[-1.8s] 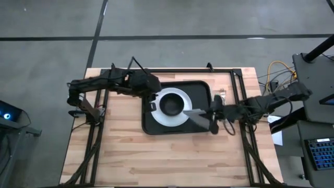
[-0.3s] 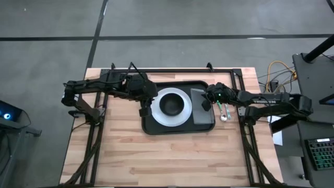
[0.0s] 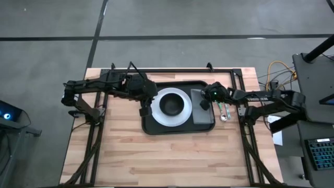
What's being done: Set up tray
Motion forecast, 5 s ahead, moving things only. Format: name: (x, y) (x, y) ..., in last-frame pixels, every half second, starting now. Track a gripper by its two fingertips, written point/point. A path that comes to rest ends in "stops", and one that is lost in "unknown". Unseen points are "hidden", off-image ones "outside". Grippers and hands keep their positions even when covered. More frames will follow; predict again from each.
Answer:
robot's right gripper: (202, 95)/(202, 94) (204, 86)/(207, 82) (201, 110)/(203, 107) (200, 116)/(201, 113) (196, 117)/(197, 114) (198, 113)/(199, 110) (215, 98)/(218, 96) (222, 99)/(225, 98) (224, 102)/(228, 100) (222, 101)/(227, 100) (223, 102)/(224, 102)

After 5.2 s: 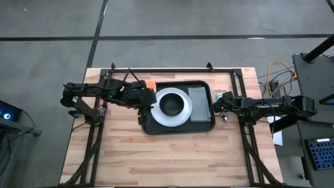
fork with light blue handle: (223, 104) (213, 102) (203, 100) (197, 99) (195, 99) (194, 100) (193, 101) (193, 101) (192, 102) (192, 103) (193, 105)
black bowl: (171, 104) (171, 104) (171, 104) (171, 104) (171, 104) (172, 105) (174, 107) (173, 109) (172, 111) (169, 112) (164, 114)
robot's left gripper: (153, 103)/(153, 106) (153, 105)/(153, 108) (152, 96)/(153, 99) (146, 104)/(146, 107) (136, 114)/(135, 117) (132, 120)/(131, 123) stops
robot's right gripper: (224, 102)/(224, 102) (223, 94)/(223, 94) (207, 95)/(207, 95) (196, 98)/(196, 98) (195, 97)/(195, 97) (193, 100)/(193, 100) (191, 100)/(191, 100) (192, 100)/(192, 100) (191, 100)/(193, 100) (189, 101)/(191, 101) (181, 99)/(183, 98)

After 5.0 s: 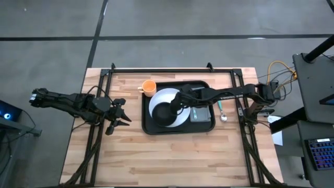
black bowl: (164, 114) (163, 103) (161, 104) (161, 105) (161, 105) (161, 106) (162, 106) (165, 106) (168, 105) stops
robot's right gripper: (181, 99)/(183, 98) (169, 103)/(171, 101) (167, 106)/(170, 103) (171, 103)/(175, 100) (171, 103)/(174, 101) (170, 105)/(174, 102) (169, 104)/(171, 103) (173, 103)/(173, 102) (177, 98)/(177, 98) (179, 99)/(180, 99) (177, 96)/(180, 95)

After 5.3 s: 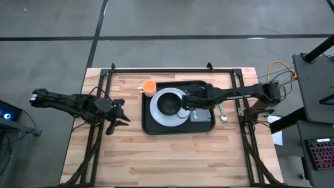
knife with light blue handle: (213, 102) (213, 102) (213, 102) (213, 102) (213, 102) (212, 102) (212, 102) (211, 102) (209, 102) (198, 99) (193, 100)
robot's right gripper: (192, 94)/(195, 92) (209, 100)/(215, 98) (214, 104)/(219, 102) (215, 104)/(220, 103) (212, 104)/(218, 102) (211, 103)/(217, 102) (210, 102)/(215, 101) (210, 102)/(213, 102) (213, 101)/(214, 101) (199, 99)/(199, 99) (193, 101)/(193, 101)

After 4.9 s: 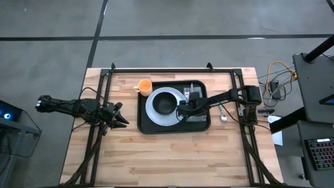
robot's right gripper: (194, 100)/(194, 100) (192, 102)/(194, 102) (200, 99)/(203, 98) (215, 107)/(219, 103) (217, 111)/(217, 106) (210, 107)/(207, 102) (222, 102)/(217, 100) (223, 108)/(218, 106) (223, 110)/(219, 109) (222, 111)/(218, 110) (218, 110)/(218, 110)

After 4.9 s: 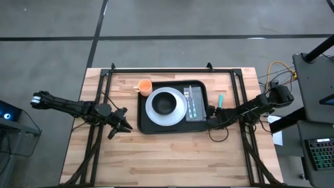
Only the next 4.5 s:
spoon with teal handle: (220, 108) hidden hidden hidden (199, 104) stops
robot's right gripper: (219, 110)/(219, 110) (216, 107)/(215, 107) (199, 108)/(199, 107) (197, 104)/(197, 104) (198, 97)/(198, 97) (196, 102)/(196, 102) (196, 99)/(196, 99) (195, 99)/(195, 99) (196, 99)/(197, 98) (195, 95)/(197, 95)

